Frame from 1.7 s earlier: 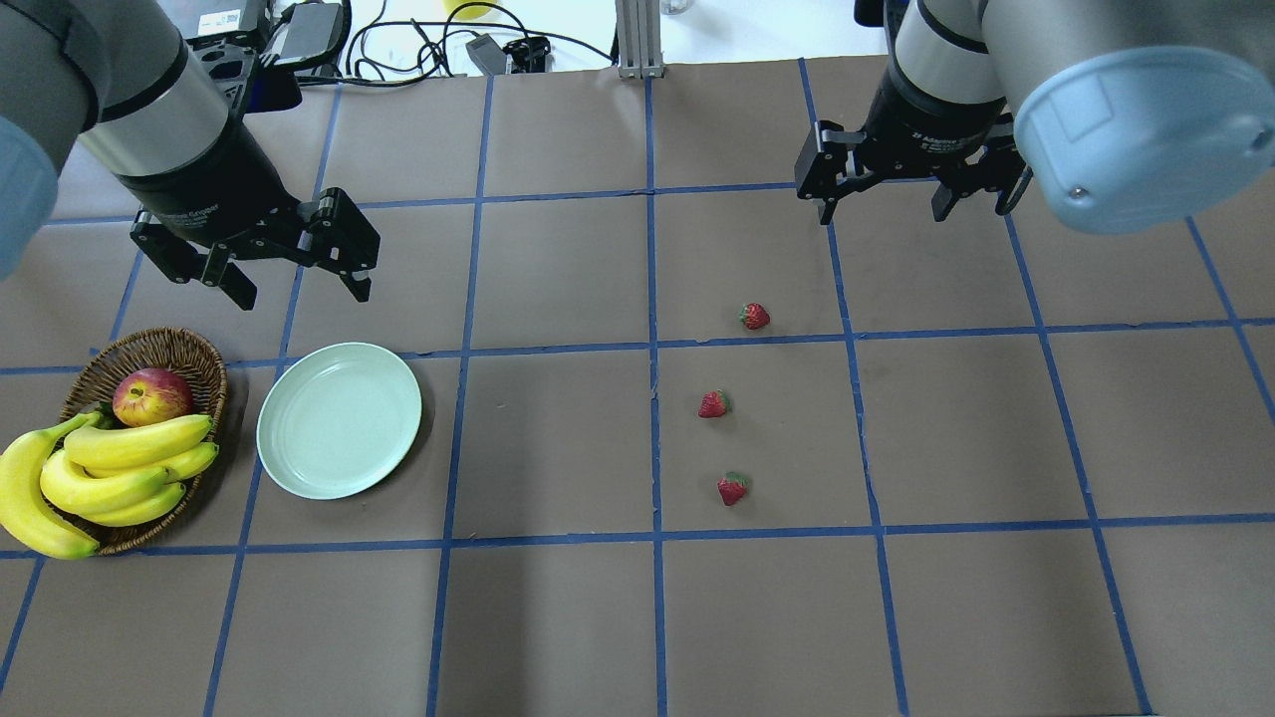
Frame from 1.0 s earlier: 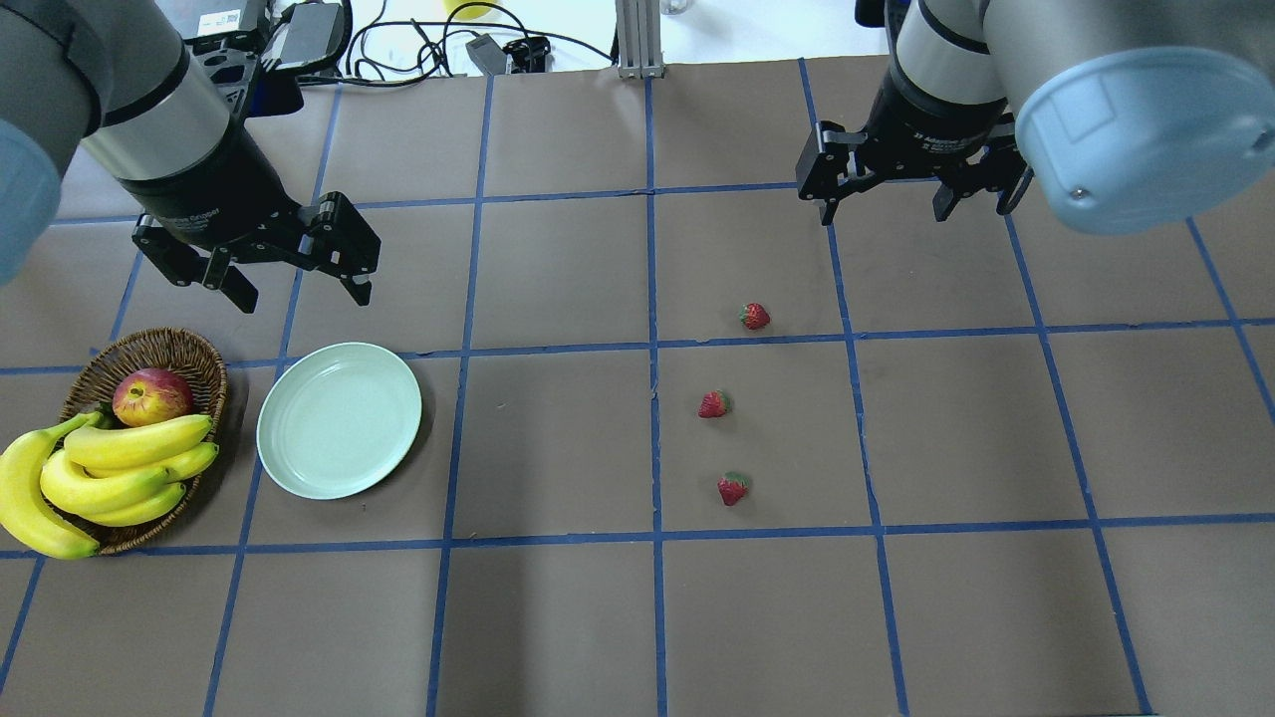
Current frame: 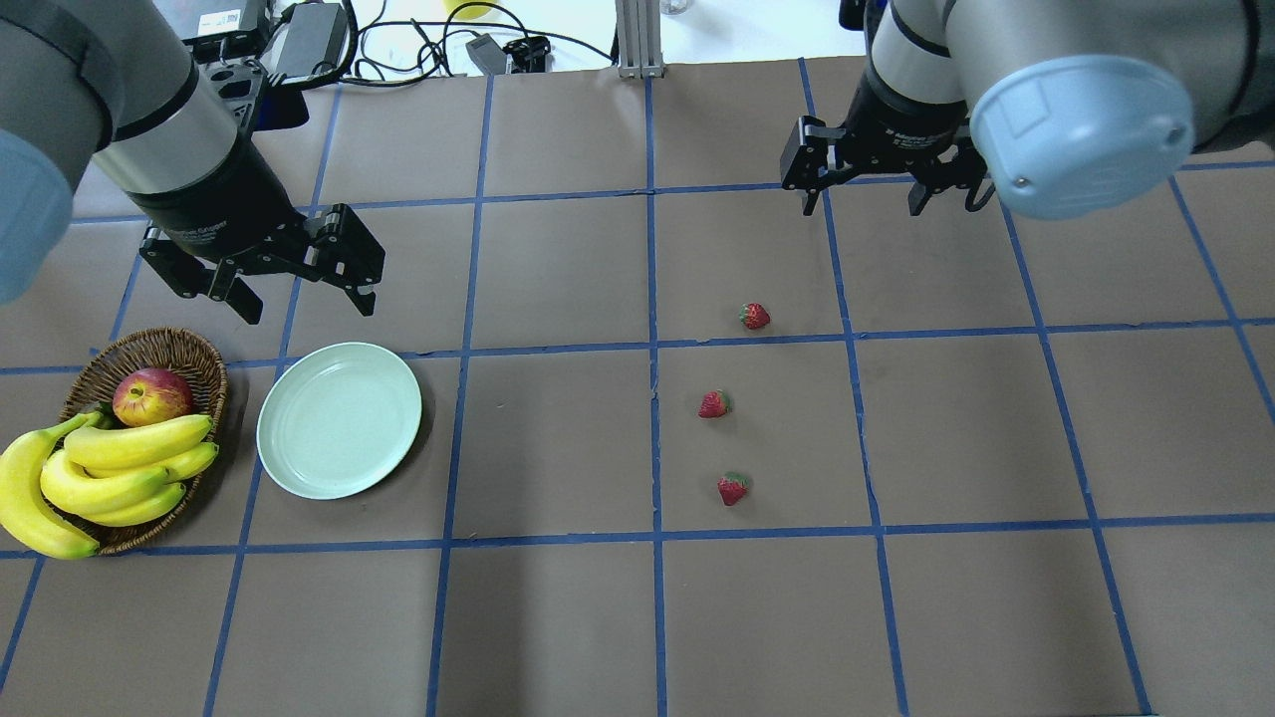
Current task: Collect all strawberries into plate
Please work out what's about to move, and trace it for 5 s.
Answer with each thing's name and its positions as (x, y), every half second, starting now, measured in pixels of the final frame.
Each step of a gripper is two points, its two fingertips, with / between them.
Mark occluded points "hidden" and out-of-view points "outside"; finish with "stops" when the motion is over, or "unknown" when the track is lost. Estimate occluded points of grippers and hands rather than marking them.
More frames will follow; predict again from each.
red strawberry: (755, 317) (755, 317) (755, 317) (755, 317) (758, 317) (760, 314) (737, 299) (680, 336) (622, 373) (590, 395) (591, 396)
robot's right gripper: (810, 207)/(907, 208) (776, 236)/(861, 244) (749, 280)/(821, 293) (737, 298)/(804, 312) (737, 310)/(794, 322) (747, 315)/(777, 321) (722, 300)/(752, 307) (608, 335)/(639, 341) (574, 387)/(605, 391) (570, 393)/(618, 399) (599, 353)/(670, 360)

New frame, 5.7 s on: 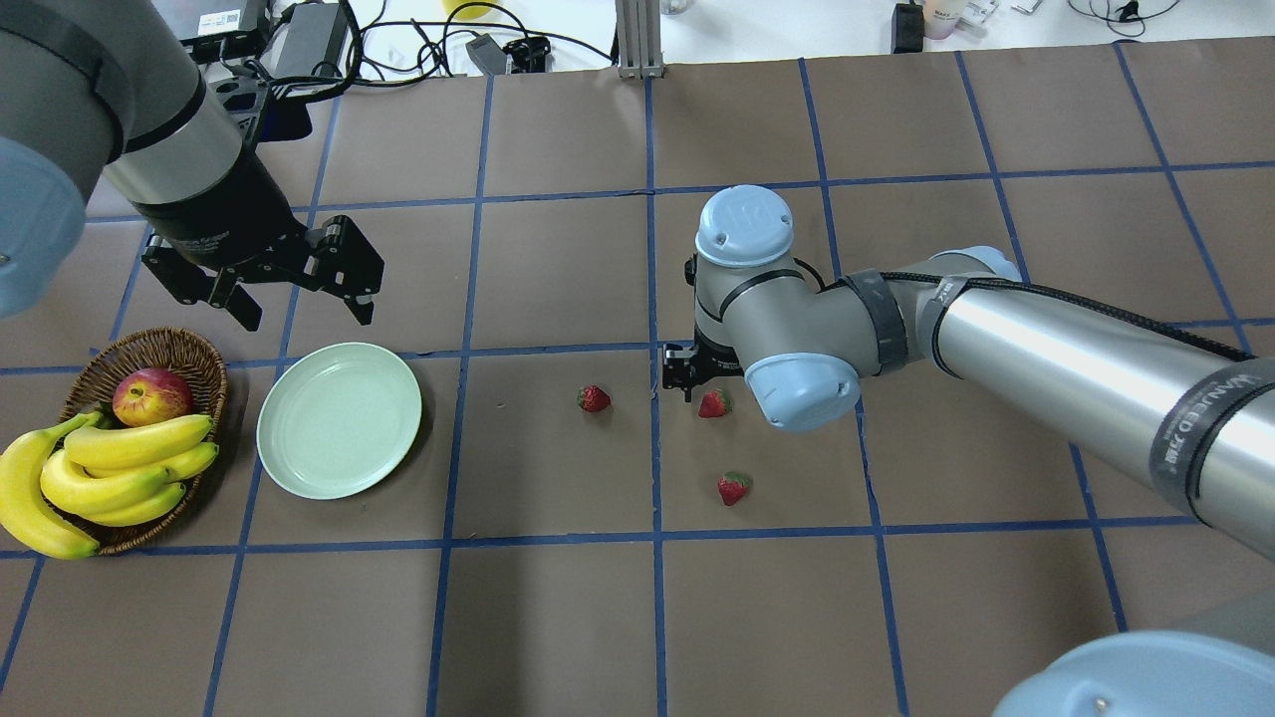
red strawberry: (713, 404) (692, 398) (671, 392) (623, 378) (560, 364) (553, 375) stops
red strawberry: (733, 488) (733, 488) (733, 488) (733, 488) (733, 488) (733, 488) (733, 488) (733, 488) (733, 488) (729, 485) (703, 465)
robot's right gripper: (691, 392)/(756, 391) (709, 404)/(743, 404) (697, 398)/(724, 398) (608, 380)/(634, 386) (543, 356)/(568, 364) (542, 366)/(575, 376) (534, 339)/(603, 358) (621, 368)/(698, 377) (688, 439)/(763, 454) (707, 466)/(762, 477) (717, 463)/(736, 467)

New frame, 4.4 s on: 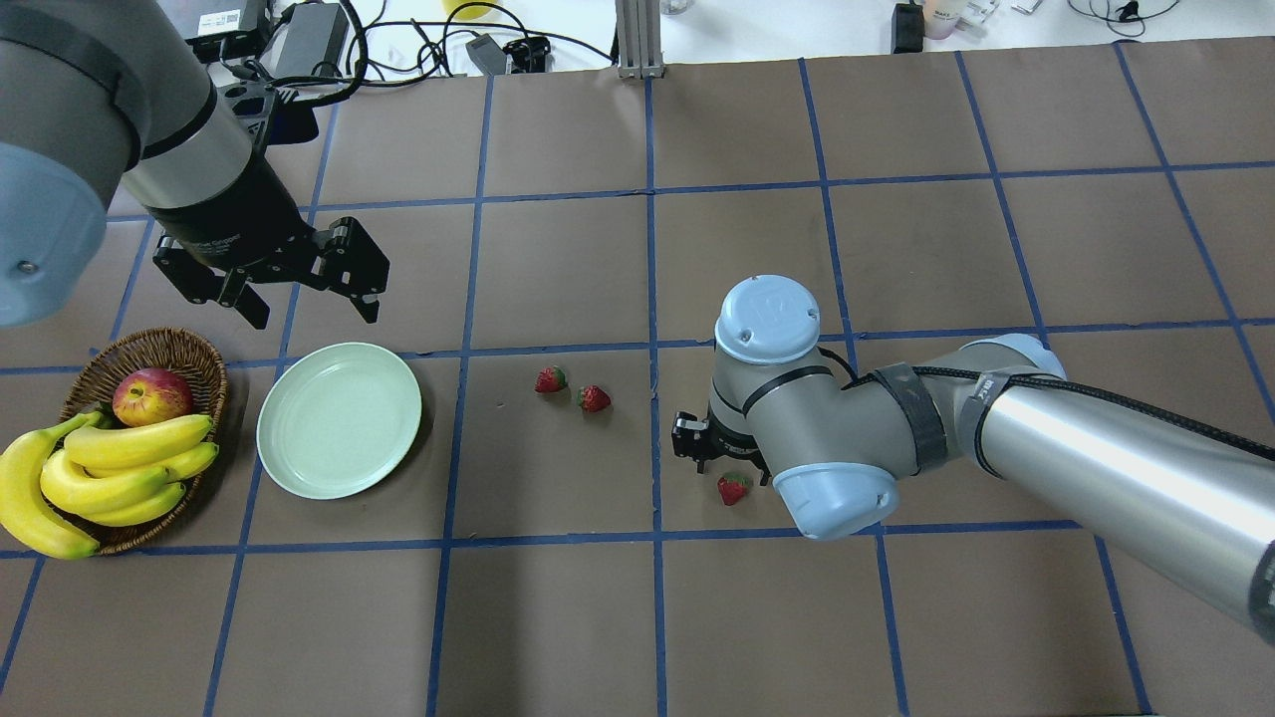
red strawberry: (733, 488) (706, 468) (667, 445) (596, 418) (556, 409) (548, 414) stops
robot's left gripper: (271, 322)/(372, 315) (279, 318)/(377, 312) (280, 316)/(378, 310) (280, 318)/(378, 311) (279, 317)/(377, 310) (280, 320)/(378, 313) (284, 320)/(381, 313) (283, 324)/(381, 317) (287, 328)/(384, 320) (331, 345)/(422, 337) (429, 372)/(509, 369)
robot's right gripper: (703, 465)/(765, 477) (720, 467)/(740, 471) (667, 427)/(686, 433) (589, 395)/(607, 402) (547, 392)/(564, 399) (547, 397)/(564, 404) (543, 396)/(572, 407) (529, 385)/(595, 411) (566, 341)/(640, 369) (684, 269)/(768, 298) (811, 189)/(911, 209)

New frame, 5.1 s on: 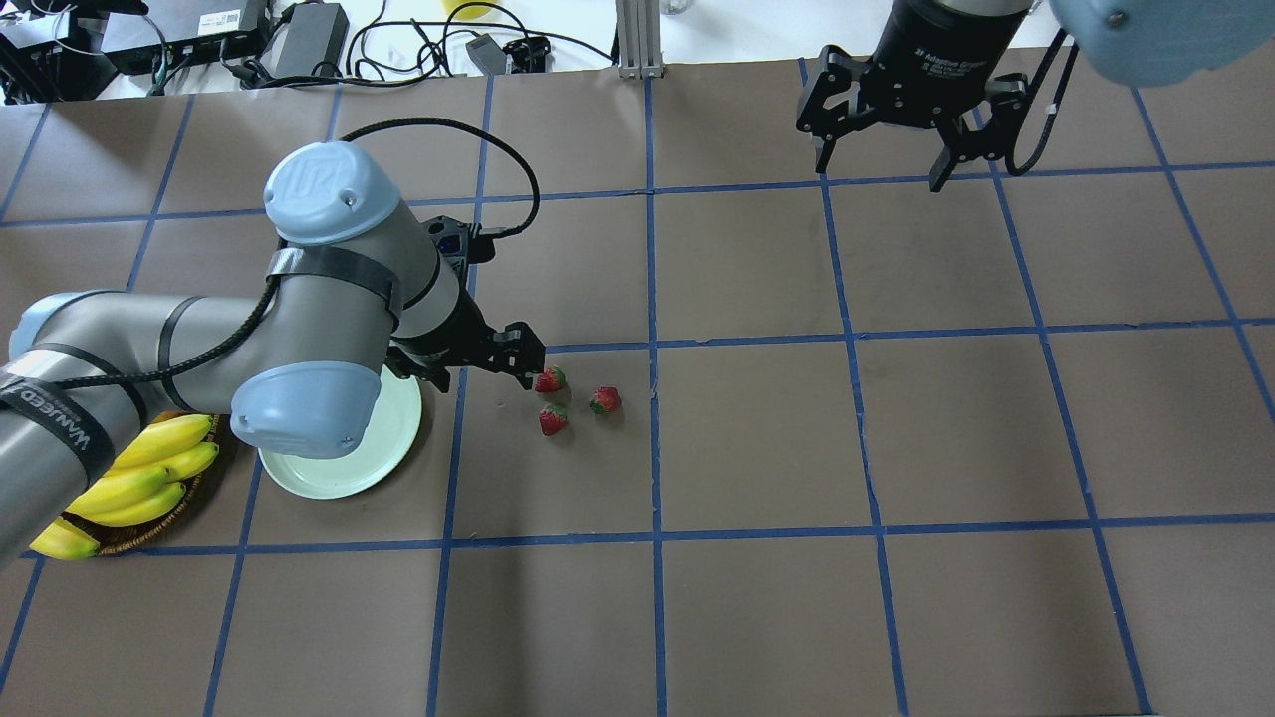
red strawberry: (554, 420) (554, 420) (554, 420) hidden hidden hidden hidden hidden hidden (293, 426) (288, 432)
robot's left gripper: (450, 384)/(526, 380) (489, 409)/(561, 408) (509, 420)/(577, 421) (521, 430)/(577, 431) (541, 428)/(562, 429) (518, 411)/(539, 413) (417, 405)/(439, 409) (276, 429)/(298, 430) (281, 432)/(302, 431) (286, 418)/(337, 411) (377, 365)/(449, 350)
robot's right gripper: (824, 168)/(929, 185) (856, 152)/(967, 152) (856, 155)/(965, 152) (855, 144)/(963, 142) stops

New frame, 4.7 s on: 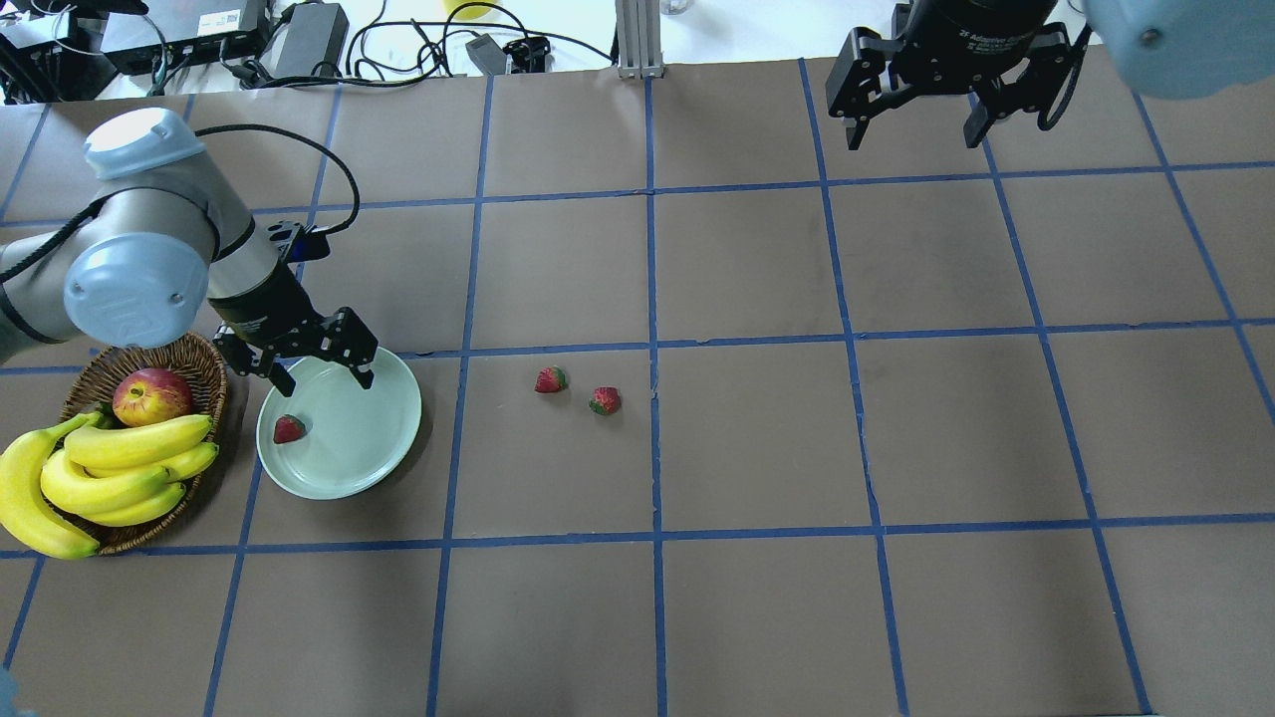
red strawberry: (550, 380) (550, 380) (550, 380) (550, 380) (547, 380) (517, 368) (457, 376) (382, 404) (328, 426) (327, 431) (326, 437)
robot's left gripper: (298, 393)/(370, 384) (429, 357)/(500, 336) (495, 388)/(560, 356) (512, 405)/(569, 365) (529, 398)/(566, 370) (520, 377)/(546, 361) (416, 362)/(447, 352) (321, 407)/(353, 401) (317, 432)/(349, 428) (299, 417)/(374, 406) (416, 372)/(488, 343)

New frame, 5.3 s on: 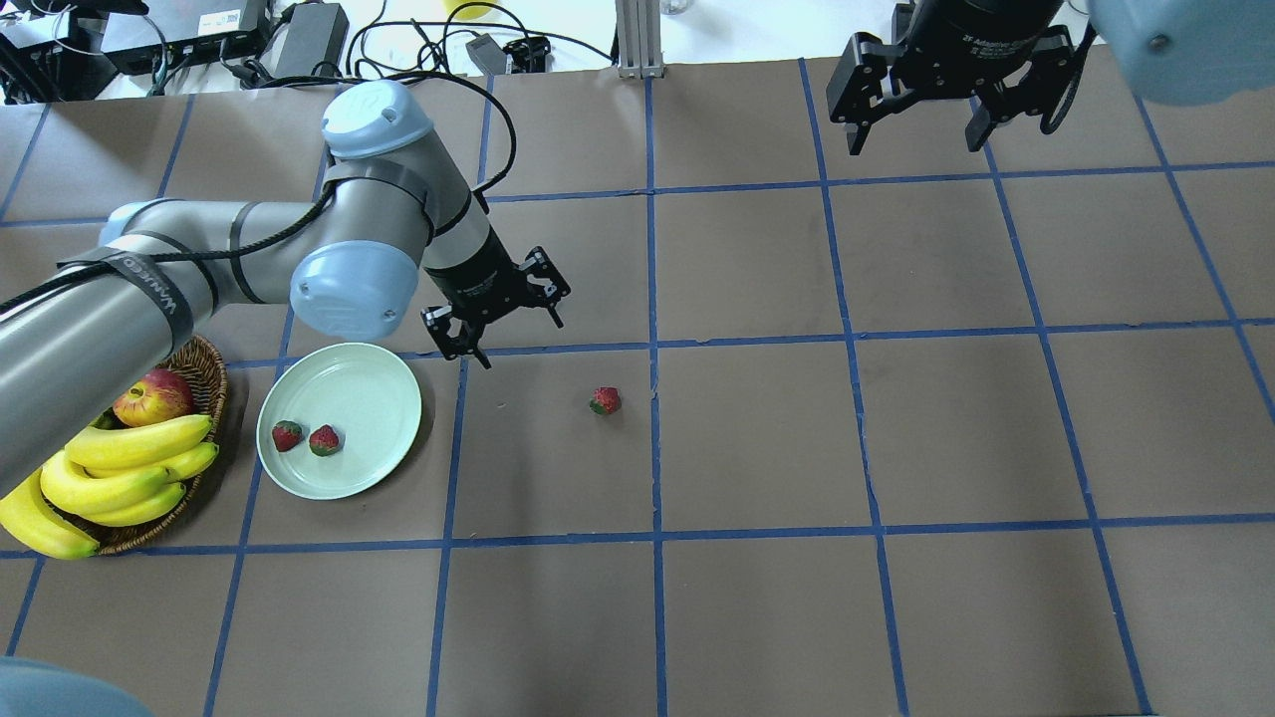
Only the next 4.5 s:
red strawberry: (604, 400) (604, 400) (604, 400) (601, 398) (560, 378) (464, 361) (377, 379) (364, 410) (373, 440) (367, 454)
robot's left gripper: (485, 362)/(551, 325) (551, 384)/(606, 341) (572, 409)/(624, 369) (587, 404)/(613, 384) (556, 380)/(578, 366) (436, 358)/(464, 349) (346, 373)/(374, 366) (326, 401)/(366, 391) (285, 359)/(368, 339) (277, 269)/(375, 256)

